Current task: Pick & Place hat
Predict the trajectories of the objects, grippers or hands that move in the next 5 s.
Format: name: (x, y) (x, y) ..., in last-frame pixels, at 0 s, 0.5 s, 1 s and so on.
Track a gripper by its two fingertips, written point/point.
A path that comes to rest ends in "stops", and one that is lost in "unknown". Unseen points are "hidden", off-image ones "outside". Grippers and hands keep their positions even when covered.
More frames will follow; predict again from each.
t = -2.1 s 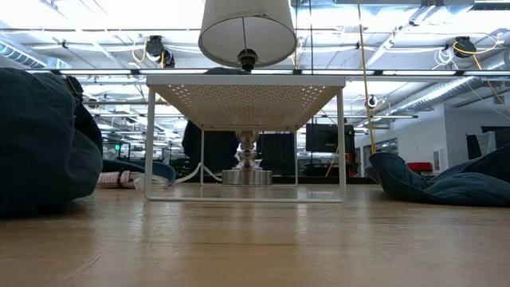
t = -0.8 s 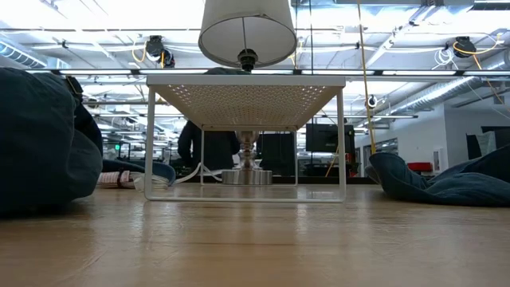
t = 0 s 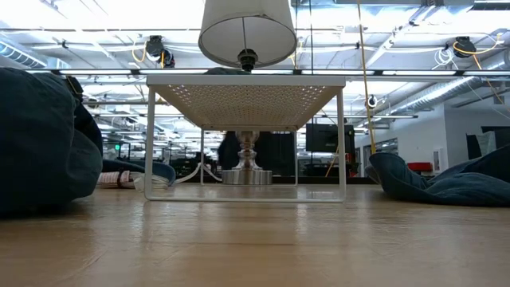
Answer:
dark green cap: hidden hidden hidden (219, 1) (234, 0) (243, 1) (250, 1) (250, 2) (248, 2) (253, 3) (283, 3)

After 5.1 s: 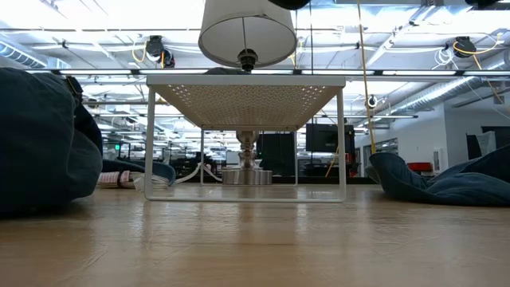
dark green cap: (290, 2) (271, 3) (253, 7) (245, 26) (235, 41) (234, 51) (234, 54) (232, 58) (232, 59) (232, 61) (231, 63)
black robot gripper: outside outside outside (269, 16)/(269, 20) (264, 27)/(264, 31) (264, 39)/(263, 48) (277, 46)/(275, 72) (280, 61)/(286, 84) (280, 73)/(296, 96) (283, 76)/(298, 97) (286, 78)/(301, 99)

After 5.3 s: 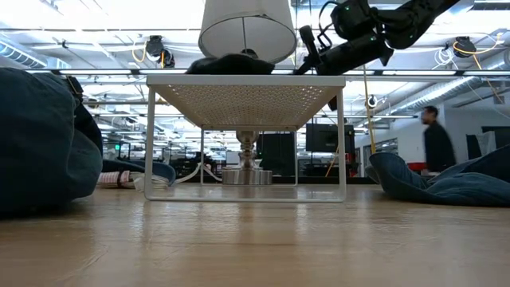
dark green cap: (231, 65) (231, 65) (231, 65) (231, 65) (234, 64) (234, 61) (234, 58) (237, 55) (245, 56) (246, 62) (245, 63)
black robot gripper: (288, 80)/(303, 100) (280, 46)/(291, 58) (272, 12)/(278, 16) outside (233, 49)/(255, 64) (240, 47)/(255, 57) (247, 44)/(256, 49) (258, 41)/(261, 43) (273, 44)/(276, 46) (277, 63)/(282, 64) (290, 46)/(296, 46)

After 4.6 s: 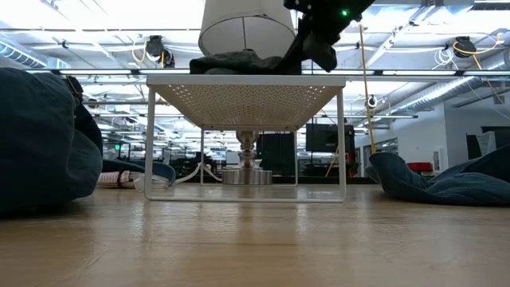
blue denim cap: (448, 179) (448, 179) (448, 179) (448, 179) (448, 179) (448, 179) (448, 179) (450, 152) (453, 125) (425, 64) (342, 24)
black robot gripper: (277, 68)/(283, 69) (293, 40)/(299, 41) outside outside (422, 102)/(445, 102) (451, 151)/(477, 147) (442, 172)/(467, 168) (439, 131)/(454, 129) (437, 89)/(441, 89) outside outside

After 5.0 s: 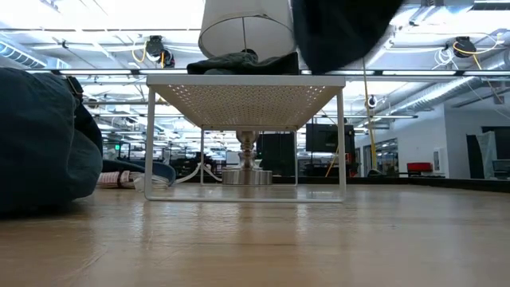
blue denim cap: (342, 24) hidden hidden (300, 2) (336, 61) (395, 160) (406, 179) (406, 179) (406, 179) (419, 179) (438, 175)

